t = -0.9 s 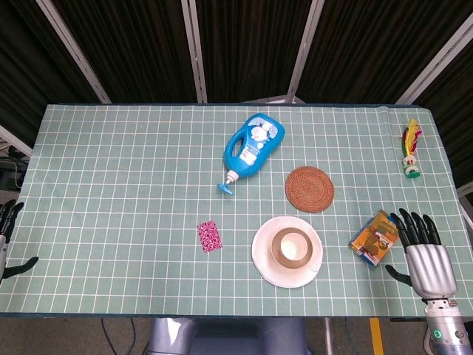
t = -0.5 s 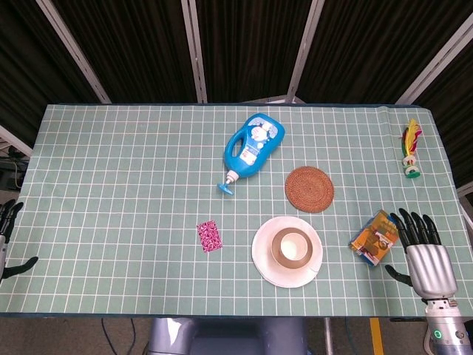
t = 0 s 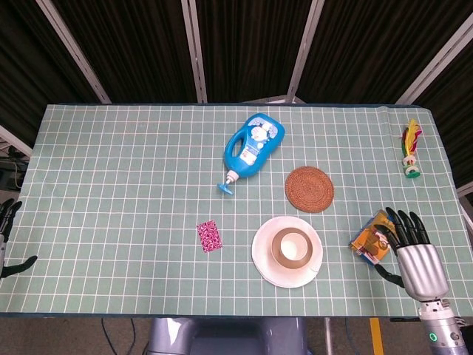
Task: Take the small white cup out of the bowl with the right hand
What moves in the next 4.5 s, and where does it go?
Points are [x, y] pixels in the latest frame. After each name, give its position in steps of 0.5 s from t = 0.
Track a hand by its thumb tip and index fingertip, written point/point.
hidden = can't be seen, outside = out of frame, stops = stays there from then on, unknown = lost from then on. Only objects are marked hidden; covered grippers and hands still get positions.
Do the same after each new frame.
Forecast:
small white cup: [293, 246] [293, 246] [293, 246] [293, 246] [294, 245] [331, 214] [380, 218] [387, 229] [389, 232] [389, 233]
right robot hand: [375, 266]/[375, 226] [327, 276]/[322, 254] [304, 268]/[299, 249] [302, 263]/[301, 251] [299, 259]/[299, 254] [336, 230]/[337, 226] [381, 233]/[383, 229] [387, 243]/[390, 239] [387, 250]/[388, 231] [387, 248]/[391, 209]

